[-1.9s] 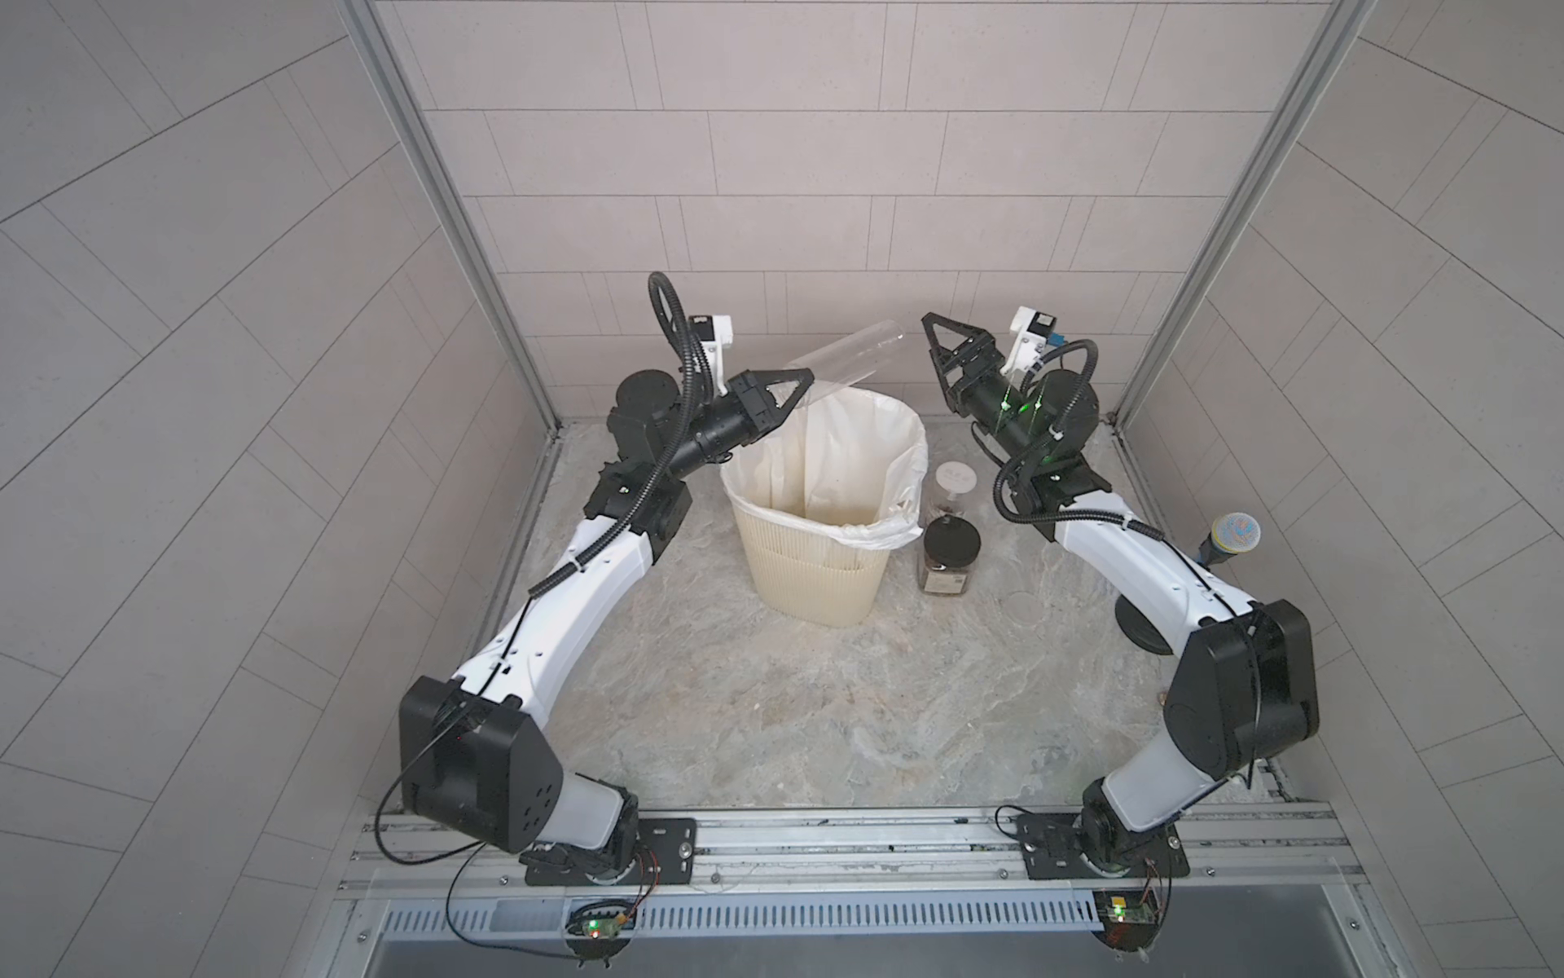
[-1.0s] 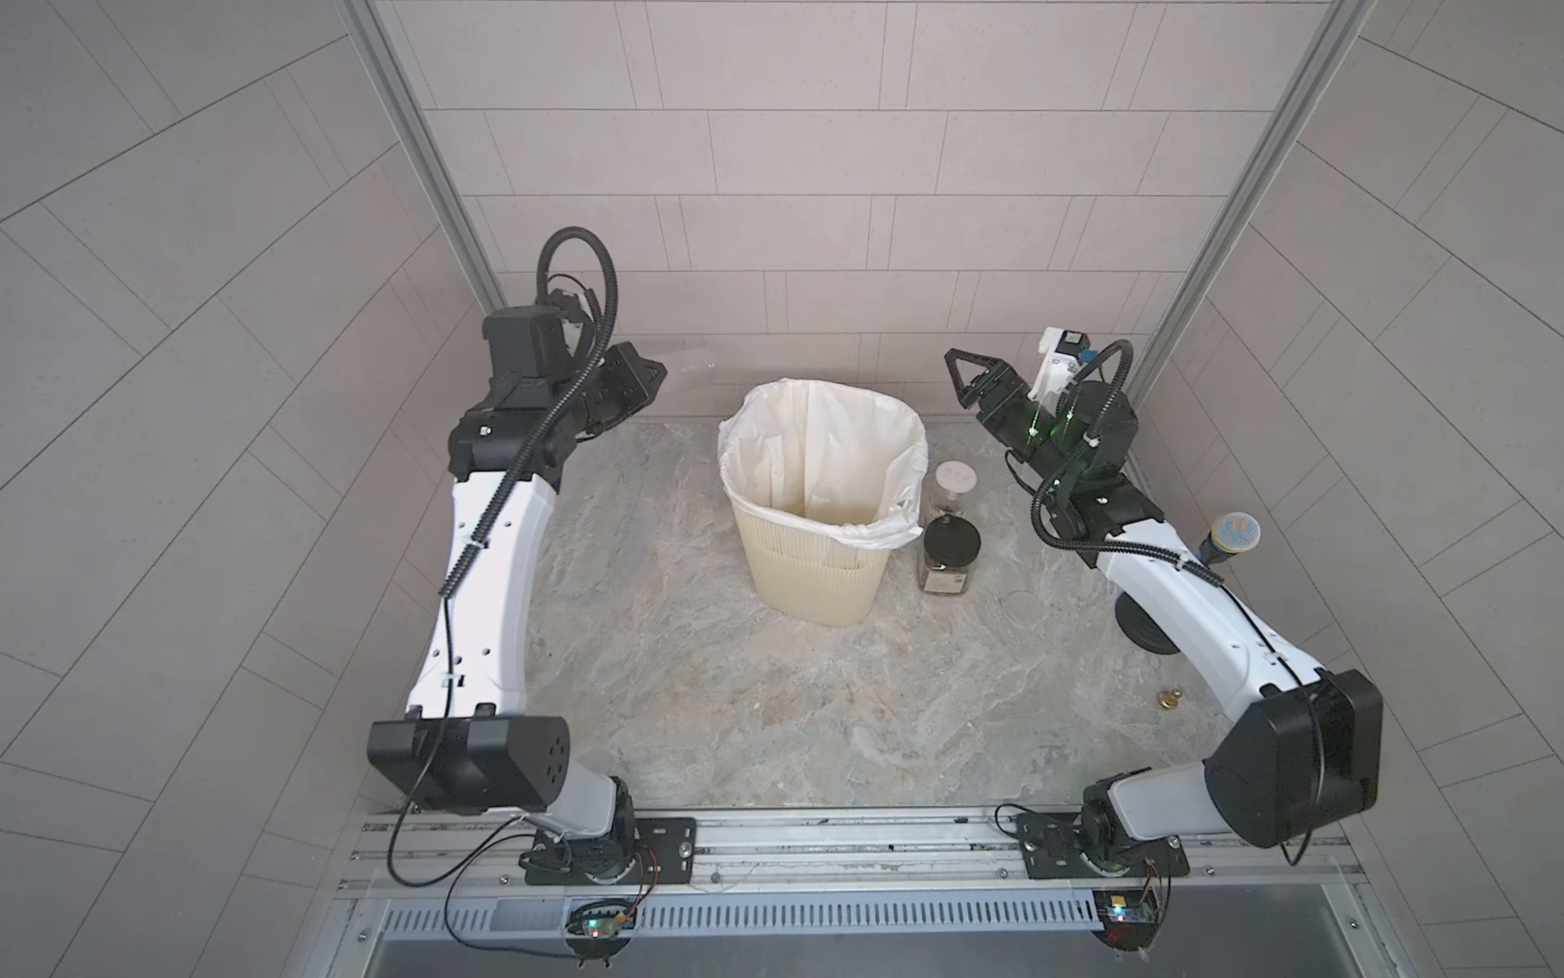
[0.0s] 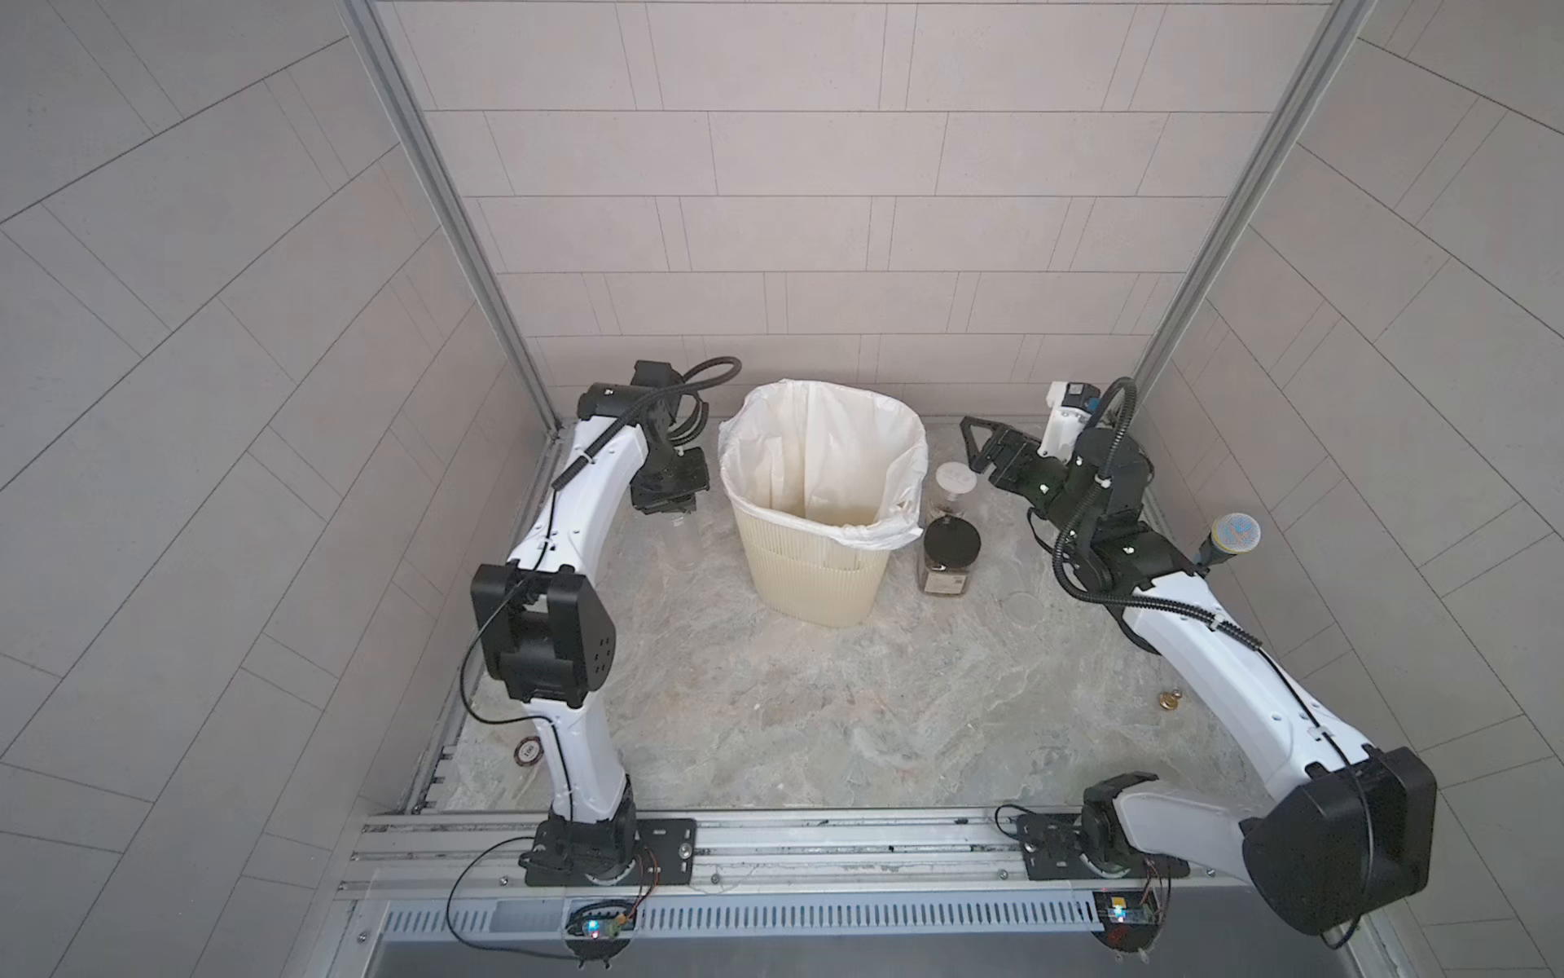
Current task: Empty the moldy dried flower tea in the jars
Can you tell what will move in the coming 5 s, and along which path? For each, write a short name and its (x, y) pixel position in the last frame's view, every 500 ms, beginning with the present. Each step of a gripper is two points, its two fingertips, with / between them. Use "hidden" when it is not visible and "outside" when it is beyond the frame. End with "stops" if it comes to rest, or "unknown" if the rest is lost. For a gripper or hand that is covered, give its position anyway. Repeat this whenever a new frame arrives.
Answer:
clear jar of red flower tea: (946, 562) (946, 562) (946, 562) (946, 562) (946, 562) (946, 562) (946, 562) (946, 562) (946, 562) (948, 573) (943, 606)
black jar lid: (951, 540) (951, 540) (951, 540) (951, 540) (951, 540) (951, 540) (951, 540) (951, 540) (951, 540) (954, 550) (955, 581)
left gripper: (694, 509)/(653, 511) (696, 523)/(655, 526) (704, 521)/(650, 526) (698, 510)/(645, 517) (692, 499)/(640, 509) (691, 473)/(673, 495) (722, 511)/(708, 533) (736, 530)/(724, 554) (739, 538)/(726, 560) (740, 540)/(728, 562) (746, 551)/(734, 571)
right gripper: (963, 418)/(975, 465) (963, 418)/(975, 465) (960, 418)/(973, 465) (960, 421)/(971, 466) (960, 423)/(970, 467) (966, 457)/(969, 493) (960, 515)/(958, 552) (930, 522)/(928, 557) (924, 519)/(924, 557) (929, 532)/(929, 567) (930, 565)/(933, 598)

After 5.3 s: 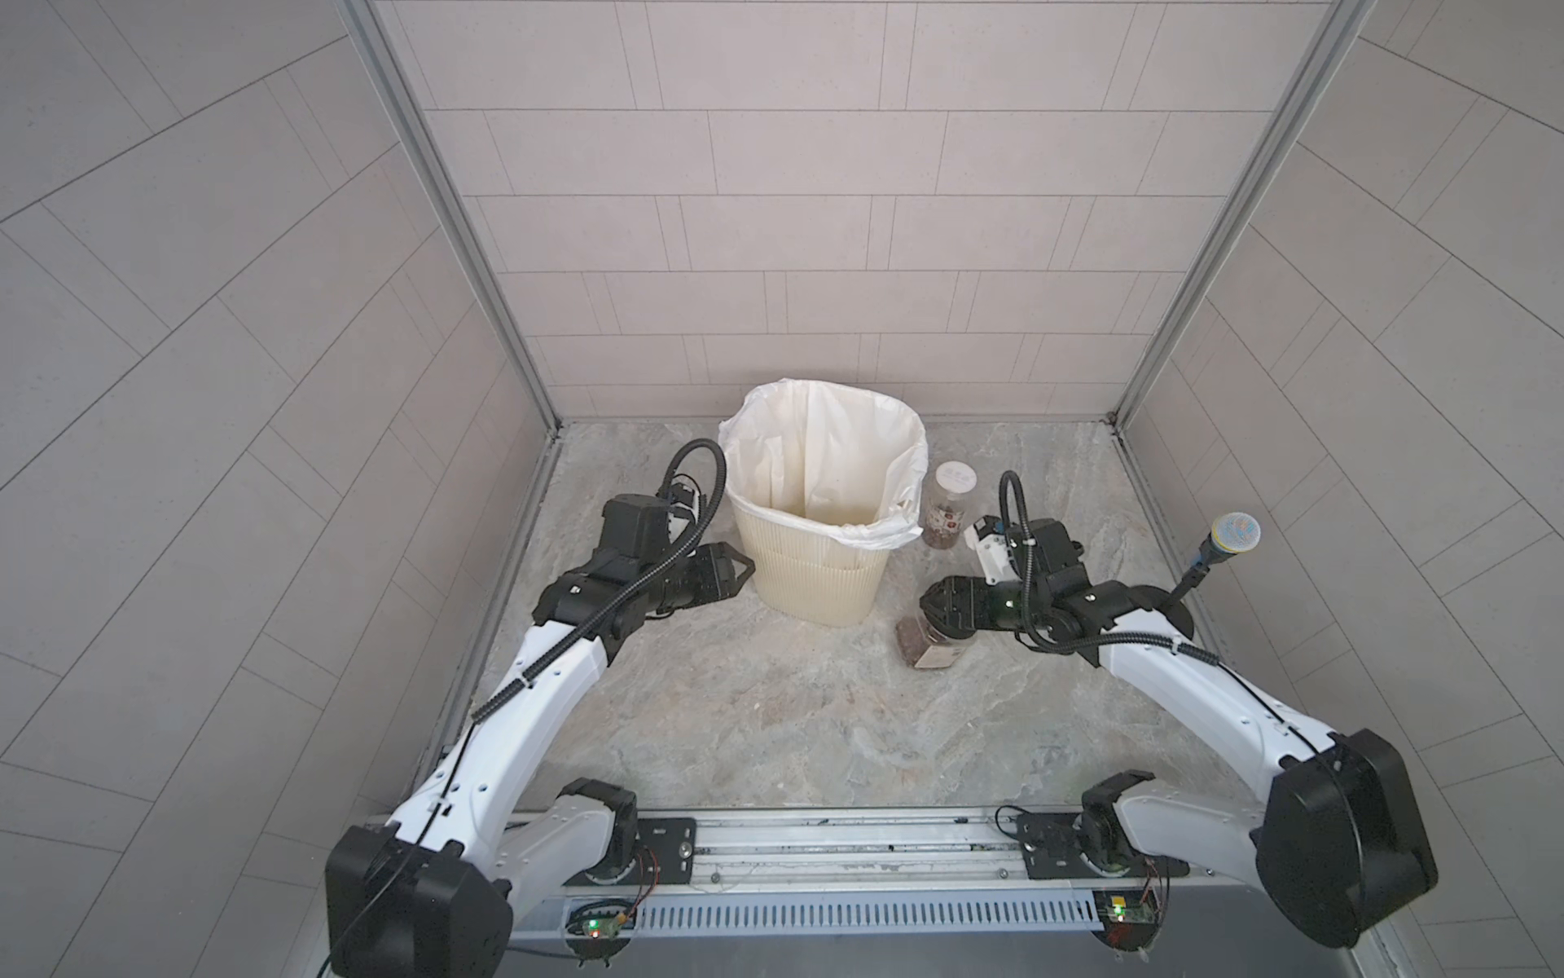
clear jar of red flower tea: (931, 631) (893, 639) (860, 647) (849, 658) (847, 669) (857, 676) (880, 679) (916, 703) stops
black jar lid: (951, 606) (922, 615) (896, 622) (883, 624) (878, 628) (884, 639) (897, 649) (920, 680) (925, 681) stops
left gripper: (755, 562)/(743, 579) (790, 588)/(777, 592) (824, 614)/(808, 605) (847, 635)/(825, 620) (850, 639)/(827, 624) (835, 629)/(817, 616) (821, 622)/(807, 610) (810, 614)/(797, 604) stops
right gripper: (924, 592)/(931, 621) (905, 598)/(909, 628) (887, 604)/(889, 633) (876, 604)/(873, 631) (872, 609)/(869, 635) (880, 619)/(879, 646) (889, 634)/(894, 662) (896, 684)/(929, 708) (900, 685)/(934, 711) stops

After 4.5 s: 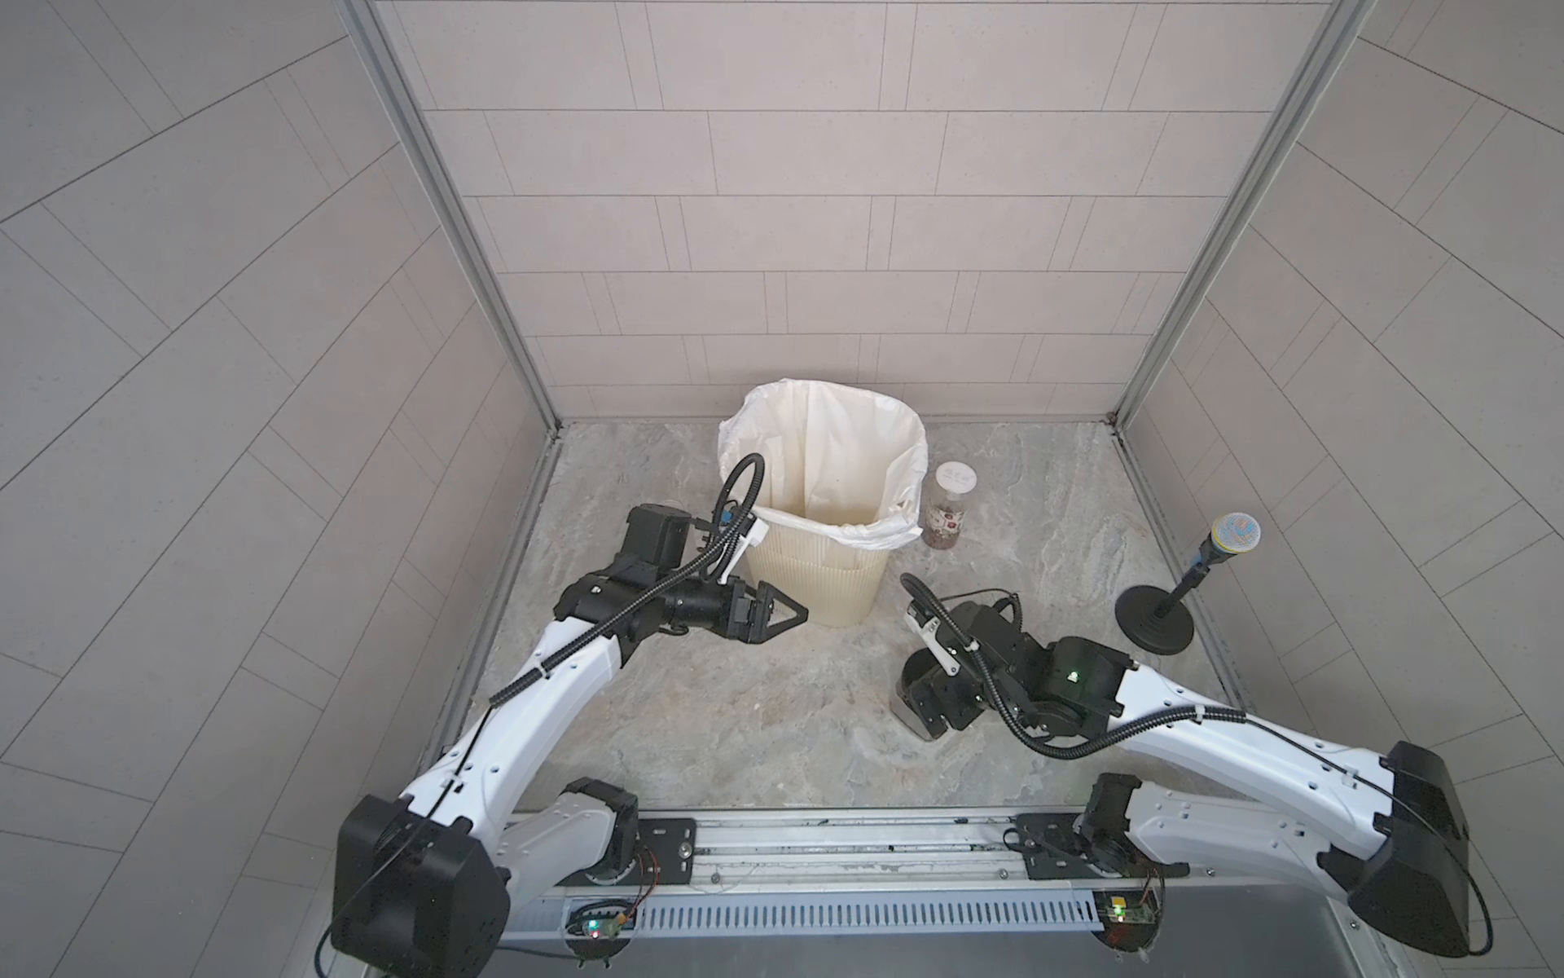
clear jar of red flower tea: (919, 702) (921, 700) (911, 695) (880, 687) (849, 678) (825, 671) (822, 666) (823, 657) (816, 643) stops
black jar lid: (931, 680) (935, 678) (925, 671) (903, 656) (881, 642) (863, 628) (856, 620) (853, 612) stops
left gripper: (809, 616)/(797, 606) (807, 618)/(795, 608) (809, 623)/(796, 610) (821, 638)/(804, 613) (832, 654)/(813, 616) (841, 666)/(817, 620) (843, 672)/(812, 623) (847, 664)/(809, 626) stops
right gripper: (907, 685)/(941, 709) (907, 681)/(943, 707) (898, 672)/(931, 698) (884, 654)/(903, 684) (870, 635)/(876, 670) (859, 619)/(854, 658) (856, 610)/(849, 649) (866, 590)/(854, 625) (858, 587)/(851, 615) stops

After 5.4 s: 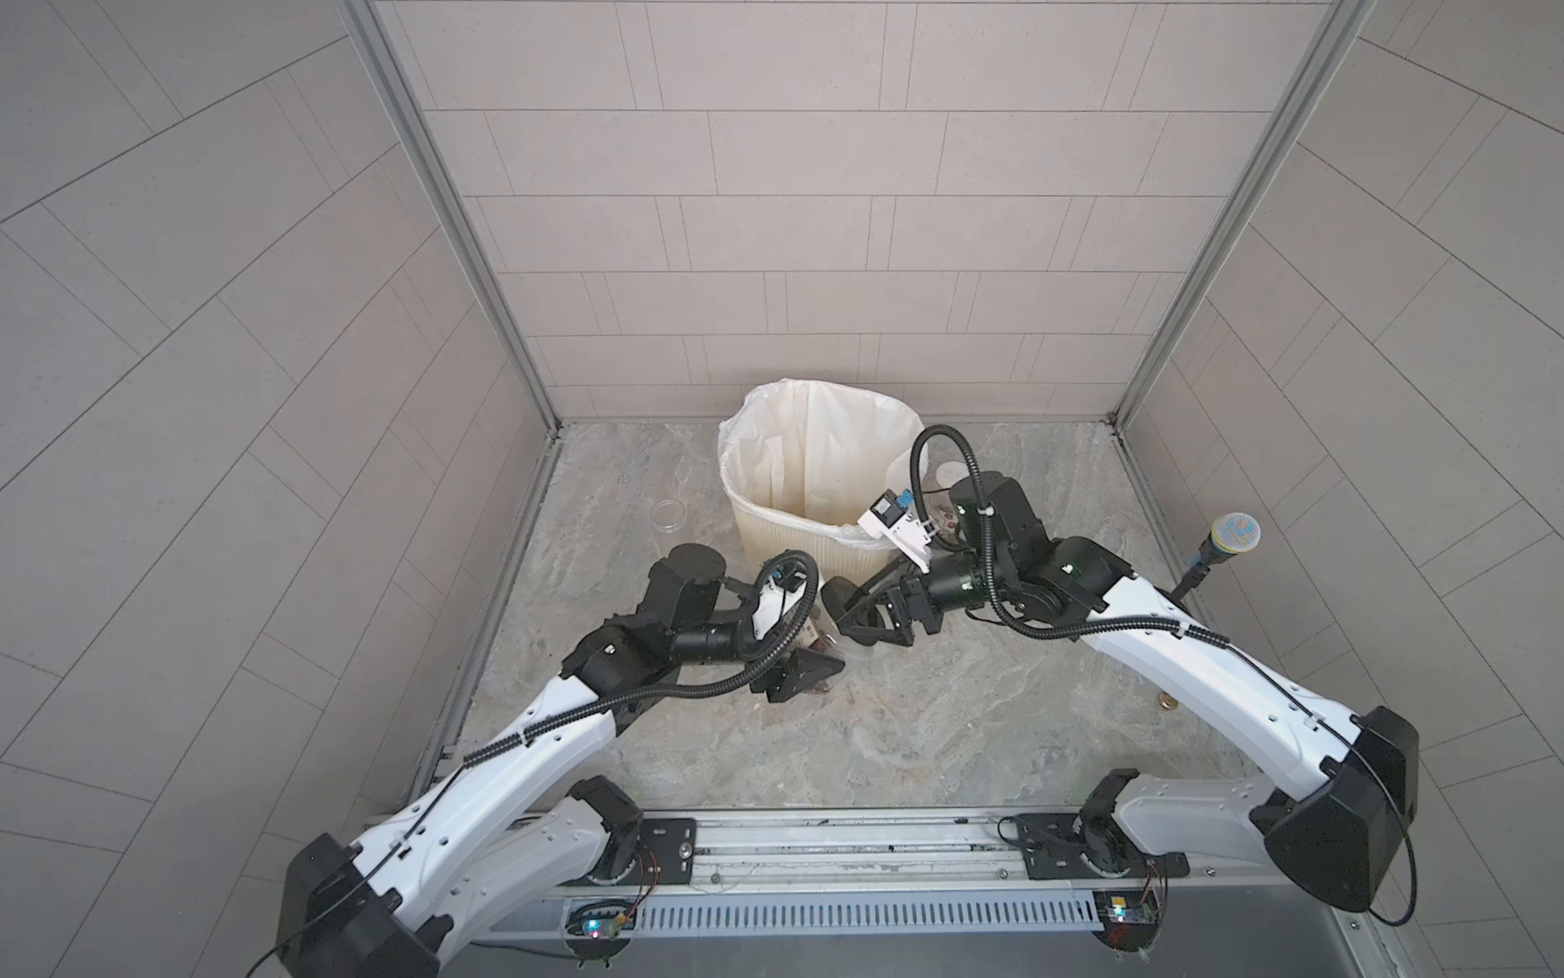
right gripper: (848, 592)/(845, 628) (852, 594)/(861, 657) (853, 587)/(861, 661) (860, 579)/(851, 635) (854, 577)/(841, 617) (853, 584)/(848, 638) (858, 591)/(860, 668) (869, 587)/(872, 681) (875, 584)/(881, 664) (870, 574)/(866, 620) (850, 572)/(843, 600)

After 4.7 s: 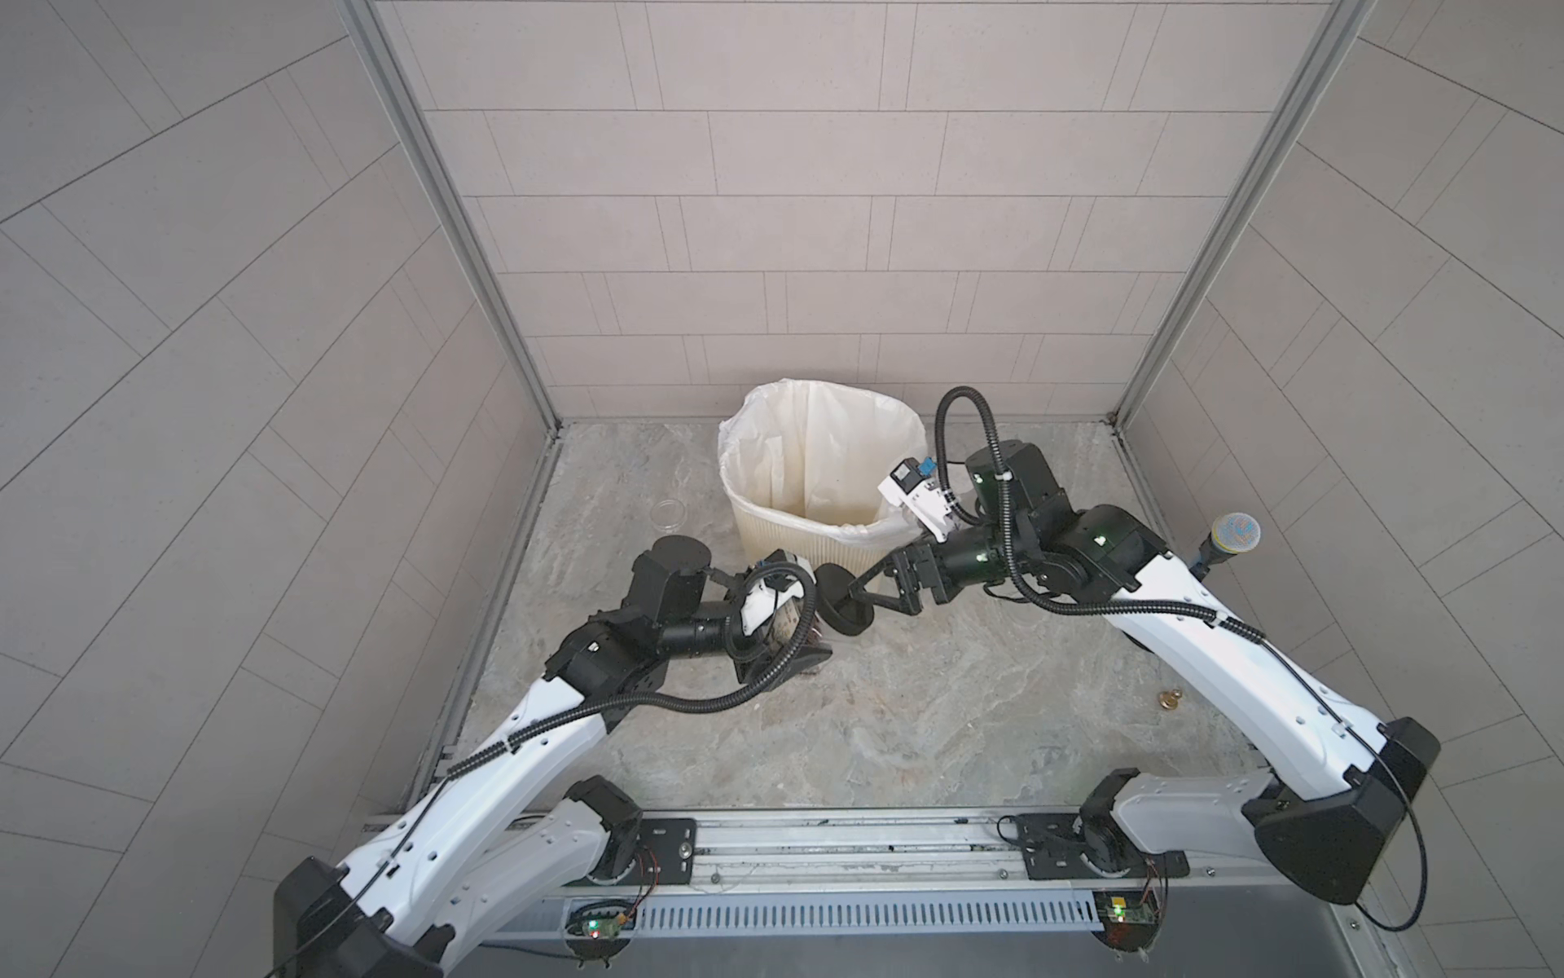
clear jar of red flower tea: (806, 631) (804, 631) (809, 638) (816, 653) (820, 660) (817, 652) (814, 644) (811, 641) (811, 643) (819, 656) (826, 665)
black jar lid: (843, 599) (841, 601) (850, 606) (857, 624) (858, 632) (852, 619) (849, 612) (848, 610) (848, 611) (853, 627) (857, 635)
left gripper: (833, 650)/(789, 614) (831, 653)/(789, 614) (838, 658)/(794, 619) (844, 677)/(801, 633) (844, 687)/(803, 640) (841, 674)/(800, 633) (839, 665)/(796, 627) (838, 661)/(794, 624) (838, 662)/(794, 626) (843, 681)/(802, 637) (845, 691)/(806, 645)
right gripper: (865, 567)/(853, 594) (841, 575)/(836, 604) (841, 582)/(836, 611) (848, 597)/(846, 644) (852, 590)/(862, 665) (862, 555)/(859, 634) (860, 562)/(845, 612) (848, 583)/(837, 611) (843, 589)/(834, 620) (848, 594)/(848, 653) (850, 594)/(866, 669)

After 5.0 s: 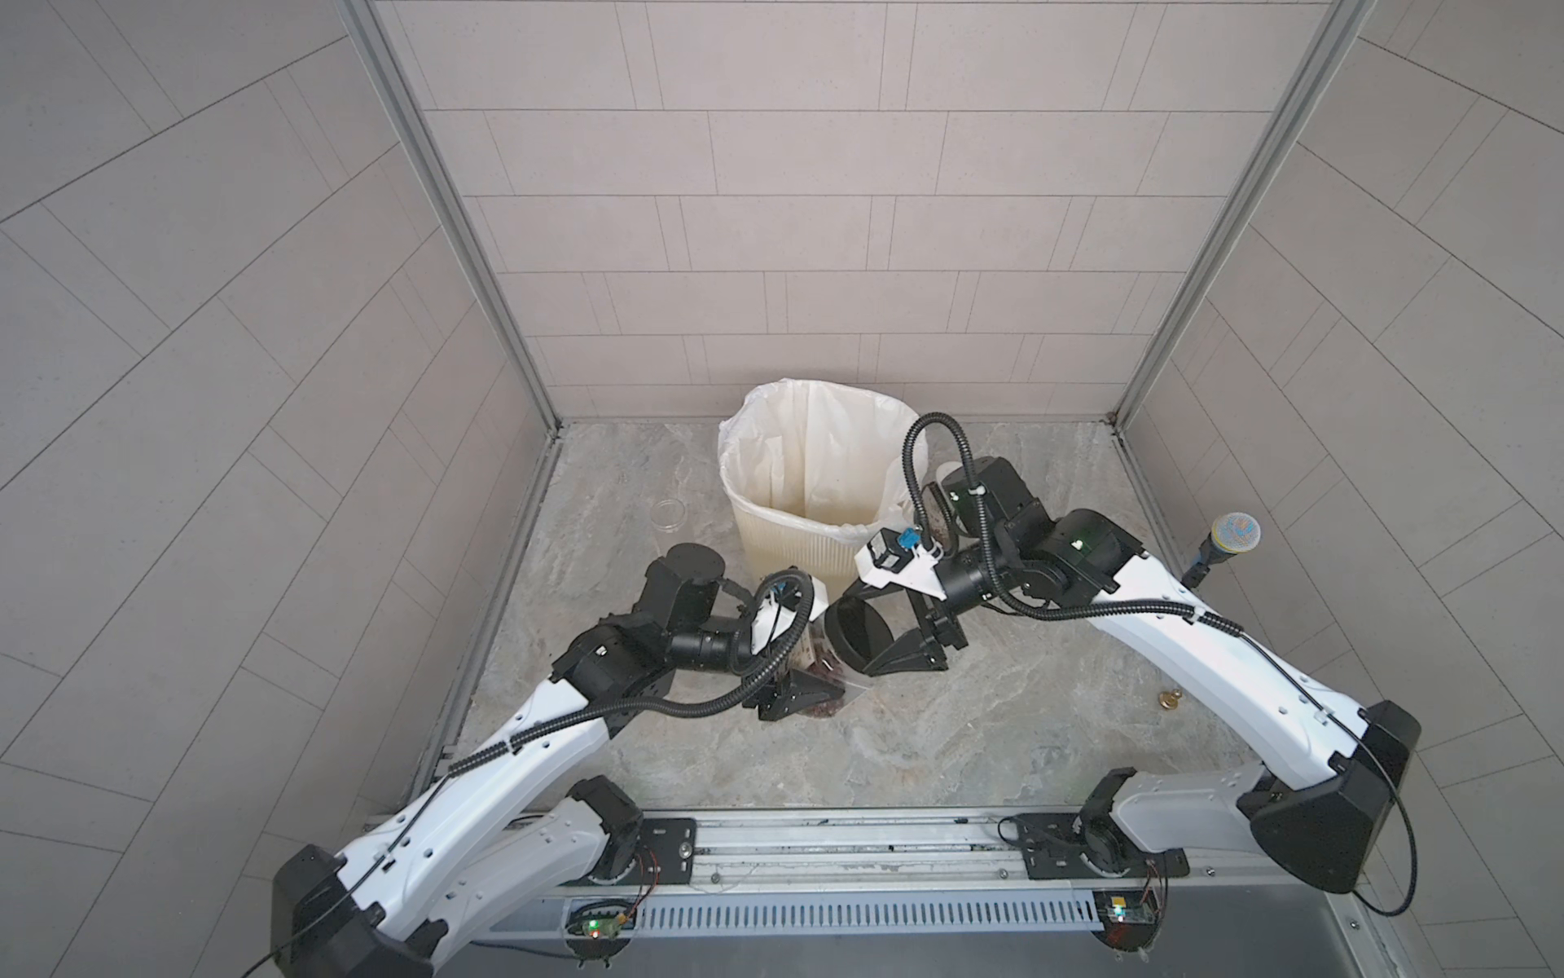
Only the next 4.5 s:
black jar lid: (858, 636) (860, 626) (853, 614) (850, 608) (850, 611) (853, 619) (858, 621) (871, 603) (892, 572) (954, 545)
left gripper: (845, 692)/(806, 645) (848, 680)/(806, 638) (843, 667)/(802, 631) (839, 660)/(796, 623) (840, 664)/(798, 626) (842, 674)/(803, 633) (845, 677)/(807, 636) (845, 675)/(807, 635) (839, 681)/(802, 640) (836, 666)/(798, 629)
right gripper: (850, 594)/(868, 670) (848, 582)/(863, 660) (858, 555)/(853, 626) (854, 570)/(841, 607) (847, 588)/(843, 629) (841, 590)/(846, 645) (840, 587)/(855, 653) (853, 569)/(870, 638) (877, 542)/(883, 606) (943, 524)/(928, 562)

